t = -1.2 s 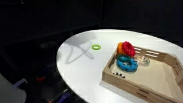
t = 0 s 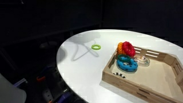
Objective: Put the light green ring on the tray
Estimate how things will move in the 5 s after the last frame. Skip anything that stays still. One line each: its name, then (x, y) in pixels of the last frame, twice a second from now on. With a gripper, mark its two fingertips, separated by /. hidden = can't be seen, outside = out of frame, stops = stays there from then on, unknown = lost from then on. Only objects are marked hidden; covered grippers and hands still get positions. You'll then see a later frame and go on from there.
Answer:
gripper: outside outside (89, 7)/(83, 6) (96, 15)/(90, 13) (96, 16)/(90, 13) (97, 26)/(92, 22) (100, 38)/(95, 33) (99, 45)/(94, 40) (98, 48)/(94, 43) (98, 49)/(93, 44) (98, 50)/(93, 45)

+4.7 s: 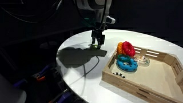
light green ring: (96, 47) (96, 47) (98, 45) (106, 36) (118, 32) (130, 32) (133, 41) (135, 52) stops
gripper: (98, 49)/(93, 44) (98, 50)/(93, 45) (99, 48)/(95, 44) (107, 39)/(102, 36) (120, 34)/(116, 30) (131, 35)/(127, 31) (133, 45)/(130, 40) (130, 50)/(127, 44) (119, 45)/(115, 39) (114, 34)/(107, 29) (114, 21)/(104, 19)

